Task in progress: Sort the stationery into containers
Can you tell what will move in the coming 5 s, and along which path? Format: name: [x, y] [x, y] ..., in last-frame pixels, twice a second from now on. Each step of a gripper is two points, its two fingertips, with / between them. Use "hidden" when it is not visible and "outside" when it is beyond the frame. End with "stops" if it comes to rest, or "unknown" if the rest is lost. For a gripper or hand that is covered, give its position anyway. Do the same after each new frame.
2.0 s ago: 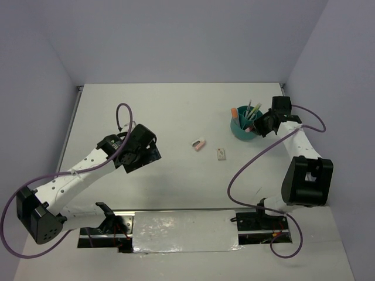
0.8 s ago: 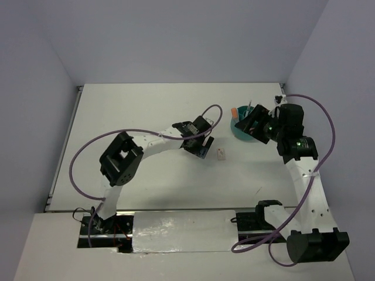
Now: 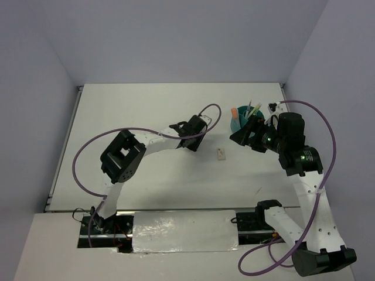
pink and white mini stapler: hidden hidden hidden [229, 108] [237, 102] [239, 103] [238, 106] [239, 108] [240, 113] stops
orange-capped highlighter: [236, 117] [236, 117] [236, 117] [236, 117] [236, 117] [236, 118] [238, 121] [240, 124] [240, 125] [240, 125] hidden
robot's left gripper: [191, 144]/[196, 147] [202, 146]/[207, 150] [204, 144]/[209, 148] [188, 139]/[206, 147] [146, 143]/[168, 145] [145, 151]/[166, 155] [148, 156]/[168, 161] [151, 155]/[170, 162] [153, 154]/[172, 161] [159, 152]/[178, 158] [169, 149]/[189, 150]
robot's right gripper: [231, 136]/[243, 141] [212, 132]/[225, 138] [204, 138]/[210, 142] [212, 125]/[216, 127] [243, 83]/[248, 87] [241, 93]/[245, 96] [241, 99]/[246, 102] [242, 101]/[247, 103] [238, 103]/[247, 106] [233, 84]/[251, 90] [229, 144]/[246, 146]

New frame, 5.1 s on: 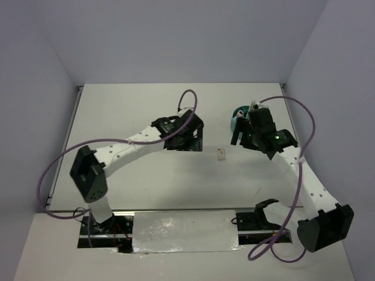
small white staple box: [221, 154] [221, 154] hidden hidden [227, 155] [227, 157] [227, 158] [225, 156] [232, 143] [266, 109] [263, 106]
robot's left gripper: [178, 148]/[198, 149] [211, 154]/[227, 155] [219, 154]/[224, 154] [207, 164]/[213, 166] [225, 149]/[230, 153] [226, 152]/[230, 156] [225, 153]/[229, 157] [223, 150]/[228, 154] [209, 135]/[227, 146] [170, 143]/[190, 150] [165, 162]/[182, 171]
robot's right gripper: [233, 140]/[251, 145] [249, 137]/[269, 145] [243, 142]/[262, 147] [232, 140]/[249, 147] [222, 143]/[230, 150] [222, 146]/[226, 149] [222, 146]/[227, 150] [222, 150]/[225, 152] [227, 138]/[229, 139] [269, 103]/[271, 104] [262, 101]/[264, 101]

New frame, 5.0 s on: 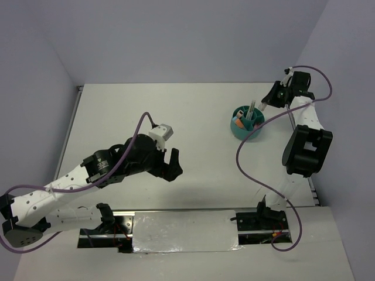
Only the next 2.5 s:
robot's left gripper: [164, 161]/[182, 170] [169, 161]/[186, 171] [174, 158]/[191, 169] [159, 133]/[179, 135] [97, 117]/[121, 110] [74, 136]/[98, 126]
robot's right gripper: [263, 101]/[265, 102] [258, 101]/[260, 101] [256, 103]/[260, 104] [266, 87]/[282, 92] [280, 110]/[308, 113] [285, 142]/[312, 147]

